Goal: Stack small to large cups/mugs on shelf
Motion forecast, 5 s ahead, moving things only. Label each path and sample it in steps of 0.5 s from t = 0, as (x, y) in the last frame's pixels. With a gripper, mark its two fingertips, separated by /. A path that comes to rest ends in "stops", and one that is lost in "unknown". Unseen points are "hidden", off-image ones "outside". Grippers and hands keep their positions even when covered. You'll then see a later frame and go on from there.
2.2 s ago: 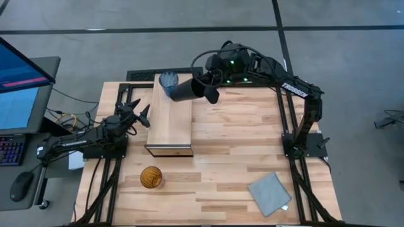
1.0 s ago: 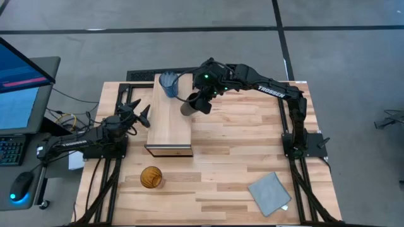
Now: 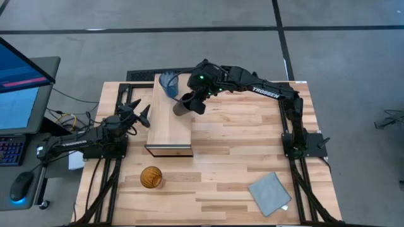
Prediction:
dark metal cup: (184, 105) (186, 105) (186, 105) (187, 105) (187, 105) (186, 103) (184, 102) (184, 103) (182, 103) (179, 102) (176, 102)
robot's right gripper: (190, 95)/(190, 95) (191, 96)/(191, 96) (192, 96)/(192, 96) (192, 96)/(193, 96) (192, 97)/(193, 96) (190, 97)/(191, 94) (187, 95)/(188, 91) (183, 89)/(184, 85) (196, 97)/(197, 93) (190, 103)/(191, 99) (185, 105)/(186, 102)

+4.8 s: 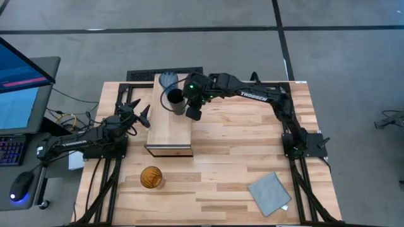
dark metal cup: (177, 102) (174, 102) (171, 102) (170, 102) stops
robot's left gripper: (141, 99)/(149, 105) (141, 99)/(149, 105) (141, 99)/(149, 105) (141, 99)/(149, 105) (141, 99)/(149, 105) (141, 99)/(149, 105) (141, 99)/(149, 105) (141, 99)/(149, 105) (137, 93)/(146, 99) (127, 89)/(132, 99) (121, 88)/(125, 97)
robot's right gripper: (188, 105)/(189, 101) (183, 106)/(184, 102) (180, 108)/(181, 104) (178, 107)/(179, 103) (178, 107)/(178, 104) (177, 107)/(177, 103) (176, 106)/(176, 103) (186, 112)/(187, 108) (189, 102)/(190, 98) (212, 84)/(213, 80) (256, 86)/(257, 85)

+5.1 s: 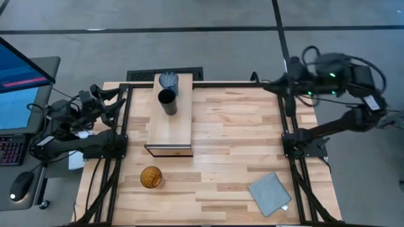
robot's left gripper: (121, 88)/(125, 97) (121, 88)/(125, 97) (135, 110)/(135, 118) (137, 136)/(137, 140) (134, 146)/(138, 151) (139, 150)/(143, 159) (141, 159)/(146, 169) (144, 162)/(150, 171) (145, 164)/(151, 172) (146, 166)/(152, 175) (147, 167)/(149, 171)
robot's right gripper: (262, 88)/(263, 87) (267, 110)/(267, 108) (270, 112)/(270, 110) (270, 107)/(270, 106) (271, 101)/(271, 100) (273, 94)/(274, 93) (273, 95)/(273, 94) (269, 99)/(270, 98) stops

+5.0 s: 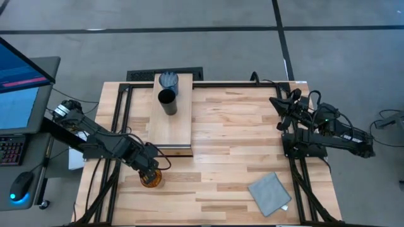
amber plastic cup: (151, 177) (152, 176) (161, 176) (163, 153) (165, 131) (167, 121) (169, 120) (168, 123) (167, 125) (167, 124) (166, 120)
robot's left gripper: (147, 167)/(149, 171) (149, 168)/(149, 168) (154, 167)/(154, 167) (148, 123)/(148, 123) (151, 113)/(151, 113) (160, 112)/(160, 112) stops

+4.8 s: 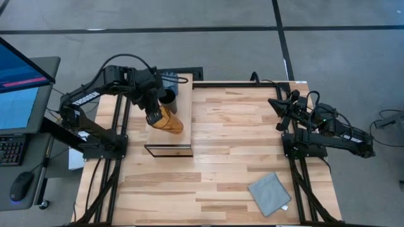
amber plastic cup: (167, 121) (166, 118) (169, 122) (169, 122) (166, 120) (155, 114) (154, 120) (154, 122) (155, 121) stops
robot's left gripper: (161, 110)/(161, 110) (161, 109)/(161, 109) (165, 112)/(165, 112) (165, 112)/(165, 112) (161, 109)/(161, 109) (147, 104)/(147, 104) (147, 103)/(147, 103) (148, 113)/(148, 113) (151, 113)/(151, 113) (152, 112)/(152, 113) (153, 110)/(154, 111)

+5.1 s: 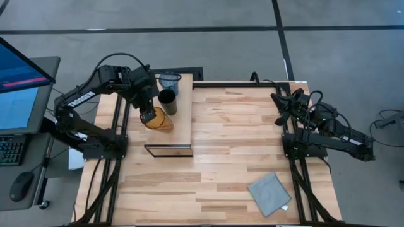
robot's left gripper: (154, 110)/(155, 111) (159, 112)/(159, 113) (159, 110)/(161, 114) (165, 109)/(166, 112) (167, 107)/(169, 111) (169, 106)/(170, 110) (170, 106)/(171, 110) (170, 107)/(171, 110) (168, 107)/(171, 114) (165, 105)/(167, 114) (153, 78)/(156, 89)

